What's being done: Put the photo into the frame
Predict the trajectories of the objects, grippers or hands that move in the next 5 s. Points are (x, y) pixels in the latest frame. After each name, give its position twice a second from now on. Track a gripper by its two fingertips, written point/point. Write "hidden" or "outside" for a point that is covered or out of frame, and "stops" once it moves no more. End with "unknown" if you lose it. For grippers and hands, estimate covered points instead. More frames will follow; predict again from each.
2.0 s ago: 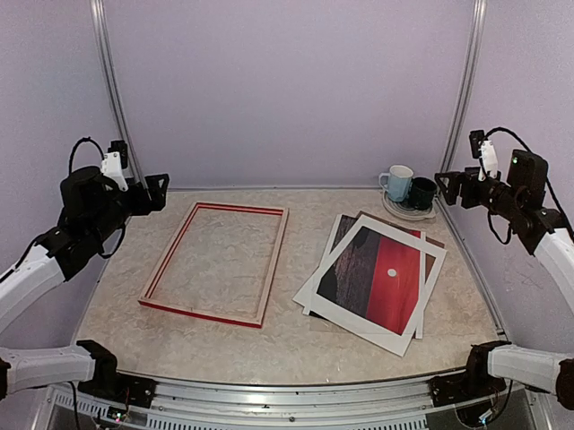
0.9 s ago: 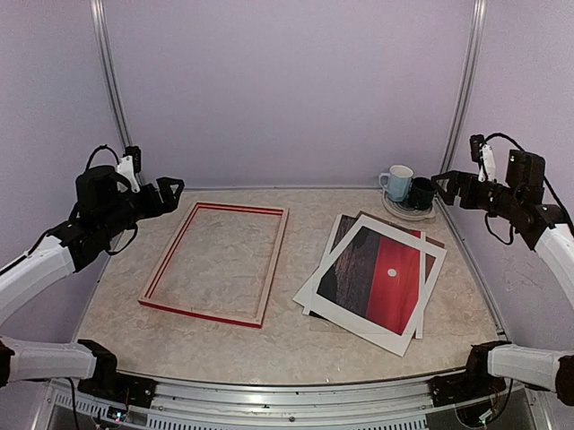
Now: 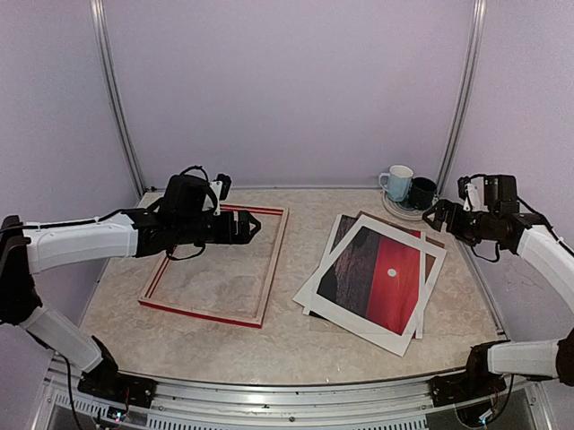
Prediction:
robot's left gripper: (228, 226)/(259, 225) (259, 236)/(287, 230) (288, 250)/(317, 246) (306, 270)/(335, 269) (322, 289)/(350, 291) (321, 295)/(348, 297) stops
robot's right gripper: (425, 215)/(450, 227) (423, 240)/(448, 254) (419, 262)/(445, 276) (414, 281)/(438, 298) (416, 287)/(439, 305) (415, 291)/(436, 310) (412, 291)/(431, 309) (414, 286)/(429, 305) (410, 284)/(420, 303) (407, 288)/(414, 304) (402, 287)/(410, 300)

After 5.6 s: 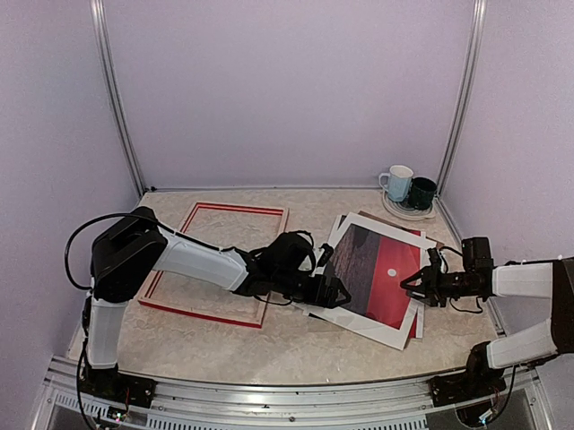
red wooden picture frame: (221, 259) (221, 259) (221, 259) (221, 259) (221, 259) (221, 259) (221, 259) (226, 260) (235, 261) (248, 264) (256, 266)
clear plastic sheet: (366, 277) (364, 277) (363, 275) (357, 260) (343, 233) (303, 186) (280, 223) (293, 261) (294, 263) (287, 263) (279, 261)
white mat board: (370, 277) (367, 277) (366, 277) (366, 277) (366, 277) (366, 277) (366, 277) (367, 277) (369, 277) (379, 278) (386, 279)
red sunset photo: (372, 274) (372, 274) (372, 274) (372, 274) (372, 274) (372, 274) (372, 274) (372, 274) (372, 274) (378, 275) (385, 276)
robot's left gripper: (323, 297)/(349, 301) (317, 297)/(344, 300) (309, 284)/(337, 286) (272, 245)/(302, 241) (191, 222)/(220, 208) (144, 234)/(170, 217) (153, 261)/(178, 244) (162, 265)/(185, 246) (173, 267)/(196, 248) (186, 270)/(209, 252) (193, 274)/(217, 256)
robot's right gripper: (402, 283)/(407, 291) (404, 285)/(406, 287) (404, 282)/(404, 282) (408, 252)/(408, 252) (384, 209)/(384, 209) (334, 160)/(334, 161) (325, 233)/(325, 233) (338, 264)/(338, 264) (336, 264)/(336, 265) (330, 264)/(330, 264) (327, 257)/(327, 257)

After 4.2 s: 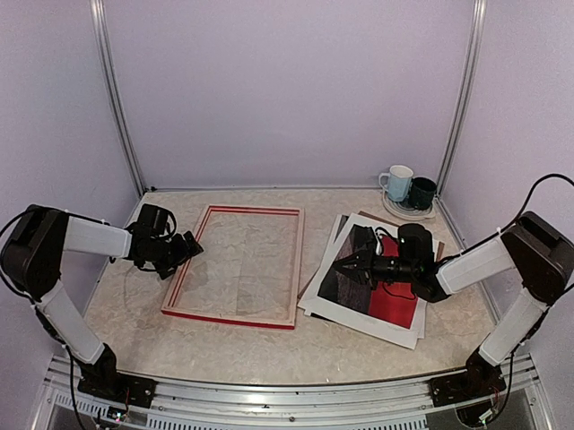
red wooden picture frame: (242, 262) (253, 265) (258, 266) stops
clear plastic sheet: (291, 264) (284, 261) (274, 262) (265, 264) stops
white mat board: (374, 277) (383, 278) (387, 279) stops
red sunset photo: (374, 274) (382, 276) (387, 277) stops
brown backing board: (378, 273) (384, 275) (388, 276) stops
robot's left gripper: (179, 268)/(202, 250) (189, 271)/(213, 253) (195, 275)/(218, 256) (196, 276)/(219, 257) (193, 273)/(218, 255) (219, 290)/(249, 278) (233, 310)/(264, 301) (231, 299)/(262, 288) (213, 276)/(243, 262) (217, 289)/(248, 280) (219, 290)/(249, 280)
robot's right gripper: (333, 265)/(333, 265) (329, 260)/(329, 260) (321, 262)/(321, 262) (312, 265)/(312, 265) (313, 278)/(313, 278) (323, 286)/(324, 287) (327, 299)/(341, 308) (339, 289)/(356, 300) (337, 274)/(351, 284) (332, 273)/(339, 279) (332, 277)/(334, 279)

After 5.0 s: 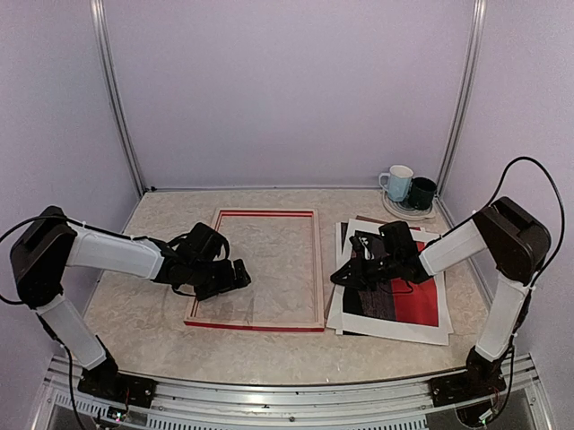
robot's left gripper: (219, 290)/(249, 280) (214, 297)/(245, 285) (220, 300)/(250, 287) (224, 295)/(249, 279) (228, 288)/(247, 271) (233, 280)/(246, 267) (233, 288)/(237, 285) (231, 287)/(234, 286) (218, 274)/(221, 274) (208, 273)/(211, 273) (207, 275)/(210, 275)
robot's right gripper: (333, 277)/(334, 279) (333, 278)/(335, 279) (333, 277)/(335, 279) (334, 279)/(336, 280) (334, 279)/(336, 281) (334, 279)/(336, 281) (333, 274)/(335, 276) (329, 273)/(330, 275) (321, 271)/(322, 272) (315, 266)/(315, 266) (311, 270)/(312, 270)

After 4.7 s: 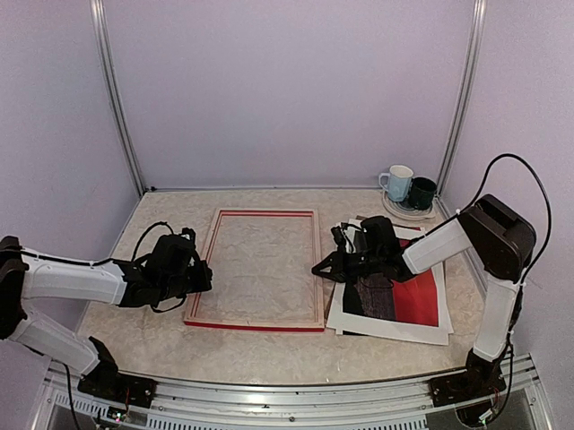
clear plastic sheet: (263, 266) (262, 265) (261, 265) (261, 263) (260, 262) (261, 263) (261, 263) (260, 263) (259, 263) (255, 257) (254, 253)
robot's left gripper: (207, 273)/(210, 272) (206, 276)/(209, 275) (205, 272)/(208, 271) (205, 273)/(208, 272) (205, 272)/(208, 271) (203, 276)/(209, 275) (194, 278)/(210, 276) (177, 277)/(197, 271) (177, 286)/(196, 280) (179, 284)/(196, 277) (167, 270)/(183, 261)
robot's right gripper: (314, 270)/(314, 271) (309, 270)/(310, 270) (309, 268)/(310, 268) (308, 263)/(309, 263) (308, 261)/(308, 262) (308, 265)/(309, 266) (310, 270)/(311, 270) (307, 268)/(309, 270) (302, 268)/(304, 270) (297, 263)/(297, 263) (284, 205)/(284, 205)

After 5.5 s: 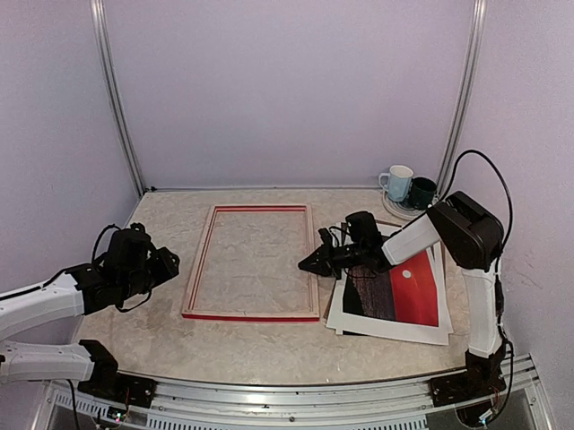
clear plastic sheet: (257, 260) (254, 253) (254, 242) (257, 254) (256, 253) (256, 251) (255, 249) (255, 246) (254, 245) (254, 247) (254, 253)
robot's left gripper: (161, 267)/(177, 258) (170, 274)/(186, 266) (169, 273)/(185, 264) (170, 274)/(186, 264) (175, 279)/(190, 270) (179, 284)/(193, 274) (179, 287)/(192, 278) (178, 284)/(190, 275) (177, 287)/(189, 279) stops
robot's right gripper: (300, 266)/(300, 266) (294, 251)/(294, 251) (296, 228)/(296, 229) (301, 255)/(301, 255) (298, 253)/(298, 253) (297, 250)/(297, 250) (295, 241)/(295, 241) (294, 242)/(294, 243) (294, 234)/(294, 235) (292, 243)/(292, 246) (292, 237)/(296, 248)

